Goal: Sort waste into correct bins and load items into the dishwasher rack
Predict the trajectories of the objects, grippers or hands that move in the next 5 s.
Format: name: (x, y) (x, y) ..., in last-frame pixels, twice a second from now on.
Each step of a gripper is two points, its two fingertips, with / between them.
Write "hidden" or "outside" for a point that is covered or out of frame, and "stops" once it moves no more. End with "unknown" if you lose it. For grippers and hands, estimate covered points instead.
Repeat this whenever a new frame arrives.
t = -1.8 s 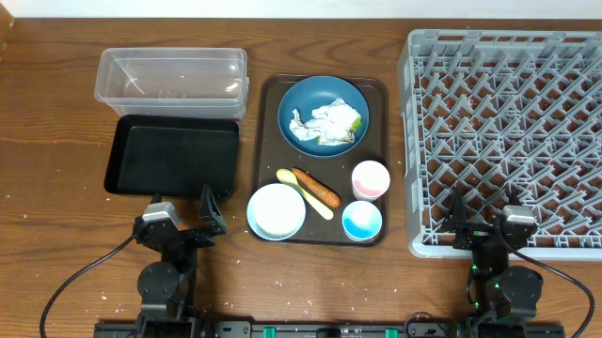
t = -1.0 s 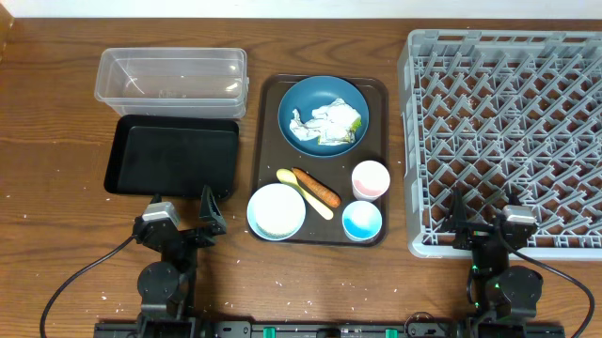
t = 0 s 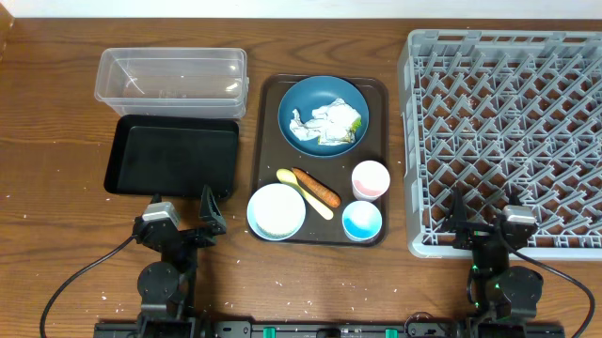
crumpled white napkin: (325, 121) (325, 121) (325, 121) (325, 121) (325, 121) (325, 121) (325, 121) (325, 121) (326, 121) (312, 108) hidden
robot's left gripper: (156, 199)/(202, 188) (161, 198)/(207, 189) (141, 174)/(195, 166) (143, 141)/(200, 134) (218, 100)/(269, 107) (285, 67)/(330, 79) (295, 100)/(336, 107) (306, 118)/(345, 122) (322, 121)/(332, 122) (318, 120)/(319, 120) (277, 56)/(278, 56)
robot's right gripper: (457, 188)/(509, 194) (456, 186)/(509, 188) (468, 173)/(528, 173) (456, 135)/(515, 126) (436, 121)/(489, 105) (432, 126)/(483, 109) (430, 132)/(480, 116) (430, 132)/(480, 116) (430, 135)/(479, 119) stops

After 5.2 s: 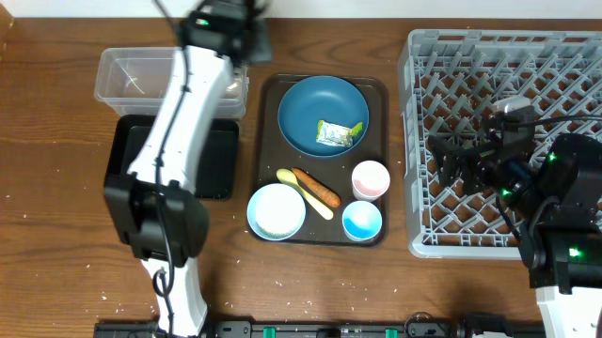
crumpled white napkin: hidden (191, 79) (198, 84) (213, 91) hidden (213, 91) stops
green and silver wrapper: (338, 133) (338, 133) (338, 133) (338, 133) (338, 133) (338, 135) (340, 135) (286, 93) (233, 50) (205, 63) (197, 84)
robot's left gripper: (230, 47)/(231, 47) (180, 65)/(181, 65) (180, 80)/(195, 75) (171, 74)/(199, 65) (255, 90)/(286, 91) (306, 119)/(333, 121) (322, 125)/(337, 127) (314, 120)/(315, 120) (215, 37)/(217, 37) (184, 68)/(185, 68) (169, 74)/(198, 73)

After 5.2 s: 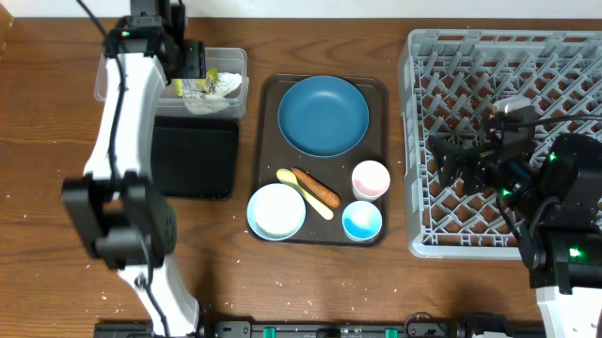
light blue bowl: (277, 212) (277, 212) (277, 212) (277, 212) (277, 212) (277, 212) (277, 212) (276, 213) (264, 192) (229, 147) (182, 135)
white rice: (277, 213) (277, 213) (277, 213) (277, 213) (277, 213) (277, 213) (277, 213) (277, 214) (265, 194) (228, 151) (177, 143)
robot's left gripper: (163, 63)/(196, 63) (222, 109)/(256, 113) (275, 116)/(308, 121) (264, 162)/(295, 165) (268, 206)/(295, 212) (294, 211)/(316, 221) (299, 220)/(311, 226) (301, 225)/(302, 226) (306, 201)/(307, 202) (242, 137)/(243, 137) (184, 122)/(185, 122)

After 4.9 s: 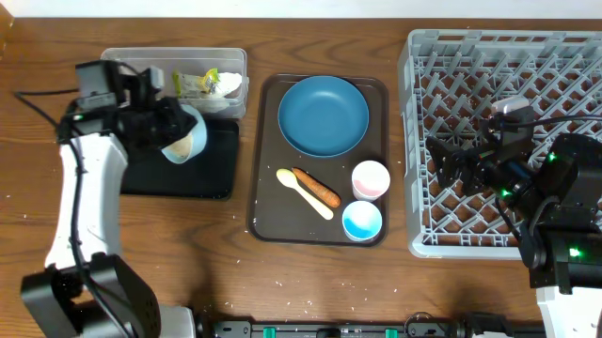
light blue bowl: (182, 134) (182, 138) (169, 127) (163, 114) (164, 114) (170, 115) (201, 119) (236, 135) (273, 186) (282, 202) (282, 204)
white rice: (178, 141) (176, 149) (161, 166) stops
robot's left gripper: (190, 122)/(190, 122) (177, 125)/(177, 124) (159, 115)/(159, 115) (151, 102)/(150, 102) (150, 102)/(150, 101) (156, 101)/(156, 100) (163, 96)/(162, 96) (249, 132)/(250, 131) (298, 198)/(299, 198) (301, 210)/(306, 213) (297, 199)/(321, 209)

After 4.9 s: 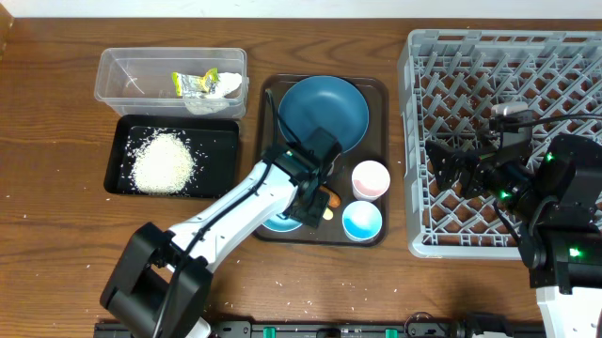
light blue cup: (361, 221) (361, 221) (359, 221) (354, 223) (337, 192) (311, 122) (311, 116) (311, 115) (312, 115) (313, 115) (339, 102)
robot's left gripper: (291, 206)/(314, 215) (311, 200)/(338, 214) (329, 202)/(357, 221) (333, 215)/(342, 221) (318, 189)/(319, 190) (297, 117)/(298, 117) (304, 113)/(304, 113) stops
robot's right gripper: (427, 143)/(473, 131) (426, 143)/(473, 131) (426, 144)/(473, 132) (426, 144)/(473, 132) (429, 134)/(475, 122) (389, 102)/(416, 74) (328, 114)/(336, 83) (308, 128)/(312, 99) (302, 140)/(305, 110) (304, 137)/(305, 105) (315, 125)/(316, 104)

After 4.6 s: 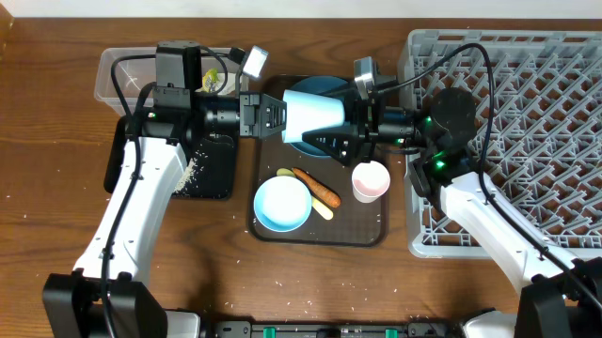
light blue cup: (313, 115) (346, 99) (371, 90) (392, 95) (425, 118) (459, 161) (462, 180) (455, 188) (445, 189) (438, 189) (435, 188)
robot's left gripper: (304, 113)/(305, 113) (305, 114)/(306, 114) (294, 108)/(298, 107) (251, 112)/(260, 110) (246, 116)/(255, 113) (248, 122)/(257, 119) (247, 126)/(256, 123) (245, 127)/(254, 125) (249, 130)/(258, 128) (262, 133)/(271, 132) (298, 143)/(312, 147)
robot's right gripper: (304, 136)/(305, 106) (326, 120)/(327, 98) (374, 97)/(377, 84) (379, 96)/(389, 92) (415, 125)/(436, 125) (451, 172)/(478, 176) (455, 182)/(481, 188) (442, 183)/(466, 188) (436, 181)/(460, 186) (429, 180)/(465, 188) (441, 130)/(480, 137)

